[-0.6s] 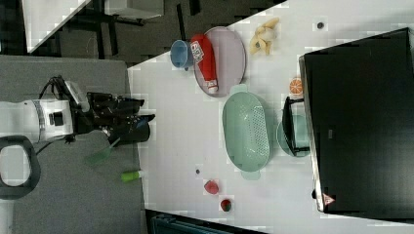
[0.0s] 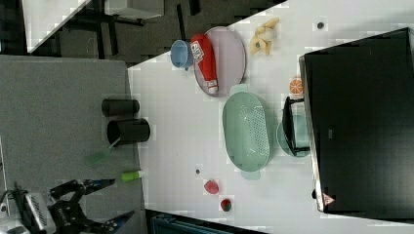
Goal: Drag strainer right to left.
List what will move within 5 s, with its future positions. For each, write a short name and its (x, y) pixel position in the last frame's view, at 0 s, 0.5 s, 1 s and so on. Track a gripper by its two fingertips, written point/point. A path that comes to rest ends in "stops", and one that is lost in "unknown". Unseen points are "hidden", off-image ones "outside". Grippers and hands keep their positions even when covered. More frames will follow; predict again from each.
green oval strainer: (246, 132) (246, 132) (246, 132) (246, 132) (241, 133) (236, 133) (229, 138) (217, 141) (204, 143) (190, 145) (181, 145)
black robot gripper: (115, 181)/(135, 211) (154, 161)/(170, 190) (193, 142)/(205, 168) (233, 122)/(240, 147) (231, 123)/(237, 148) (228, 125)/(233, 149) (223, 129)/(227, 153) (213, 132)/(216, 155) (200, 133)/(204, 156) (188, 133)/(193, 156) (179, 134)/(184, 156)

